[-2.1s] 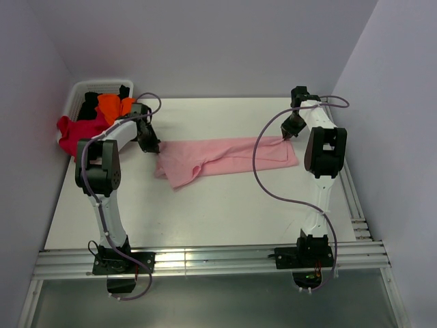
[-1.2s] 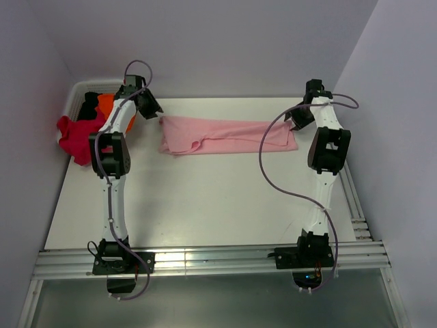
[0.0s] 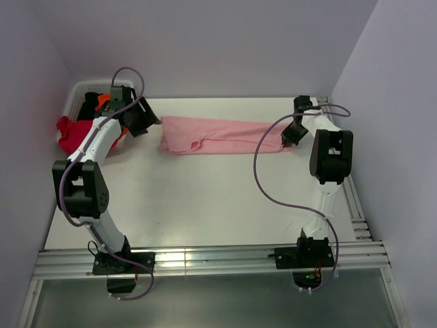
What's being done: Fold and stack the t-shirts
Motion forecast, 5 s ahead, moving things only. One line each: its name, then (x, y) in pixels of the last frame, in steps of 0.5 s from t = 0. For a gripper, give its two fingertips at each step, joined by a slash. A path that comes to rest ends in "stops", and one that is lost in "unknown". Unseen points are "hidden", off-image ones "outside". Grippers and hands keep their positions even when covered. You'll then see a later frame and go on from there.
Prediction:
pink t-shirt: (224, 136) (195, 155) (161, 174) (162, 174) (168, 172) (178, 168) (178, 168) (179, 167) (185, 164) stops
robot's left gripper: (148, 131)/(160, 122) (139, 128)/(152, 120) (141, 122)/(153, 114) (138, 128)/(151, 119) (134, 135)/(148, 126) (134, 136)/(147, 127) (135, 137)/(148, 127) (128, 138)/(142, 127) (129, 140)/(142, 129) (136, 187)/(149, 177) (151, 204)/(163, 196)
robot's right gripper: (284, 146)/(284, 146) (193, 176)/(201, 176) (186, 155)/(204, 152) (175, 159)/(176, 159) (194, 159)/(194, 159) (213, 136)/(218, 139) (181, 134)/(182, 135) (198, 148)/(198, 148) (213, 128)/(220, 134) (200, 152)/(213, 157) (217, 190)/(231, 194)

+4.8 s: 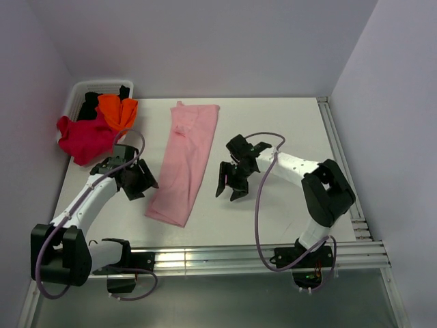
pink t-shirt: (185, 164) (185, 164) (186, 165) (189, 164) (190, 164) (190, 164) (191, 165) (191, 166) (192, 167) (194, 165) (195, 159)
robot's left gripper: (144, 195)/(158, 186) (142, 203)/(154, 194) (144, 208)/(153, 200) (157, 210)/(165, 202) (167, 209)/(171, 206) (172, 210)/(173, 209) (175, 212)/(176, 211) (176, 213)/(177, 212) (178, 214)/(178, 214) (178, 204)/(178, 204) (184, 181)/(184, 181)
robot's right gripper: (216, 195)/(230, 199) (221, 190)/(235, 193) (229, 196)/(243, 199) (234, 205)/(248, 208) (205, 196)/(218, 201) (193, 227)/(202, 230) (191, 223)/(210, 229) (195, 222)/(213, 227) (209, 228)/(209, 228) (209, 217)/(209, 217) (212, 177)/(212, 177)

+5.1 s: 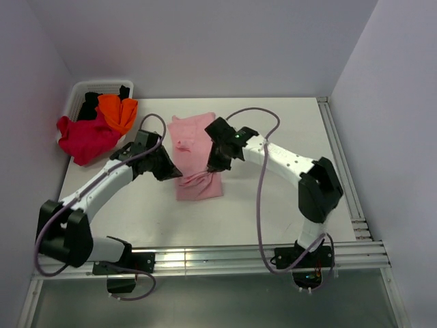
pink t-shirt: (195, 157) (194, 156) (194, 156) (194, 156) (194, 156) (198, 159) (201, 171) (201, 169) (201, 167) stops
robot's left gripper: (181, 174)/(181, 174) (163, 149)/(179, 137) (156, 189)/(172, 176) (163, 199)/(177, 186) (173, 200)/(182, 192) (178, 195)/(178, 195) (171, 198)/(171, 198) (174, 183)/(174, 183) (168, 141)/(184, 128) (162, 144)/(178, 130) (157, 151)/(174, 136)
robot's right gripper: (211, 170)/(211, 170) (202, 144)/(222, 151) (214, 183)/(235, 190) (209, 184)/(223, 189) (215, 188)/(215, 188) (220, 193)/(220, 193) (224, 202)/(224, 202) (226, 192)/(226, 192) (208, 129)/(228, 137) (220, 149)/(240, 156) (216, 160)/(224, 164)

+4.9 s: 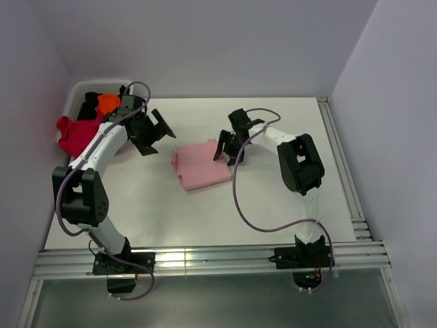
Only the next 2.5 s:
pink t-shirt: (202, 165) (205, 164) (275, 116) (291, 110) stops
robot's left gripper: (158, 151)/(175, 137) (155, 153)/(171, 137) (161, 154)/(177, 138) (167, 145)/(184, 130) (160, 151)/(179, 139) (153, 158)/(173, 146)
robot's right gripper: (215, 159)/(227, 164) (222, 162)/(222, 162) (283, 98)/(294, 106) (301, 109)/(316, 122) (245, 128)/(266, 134) (254, 140)/(277, 146)

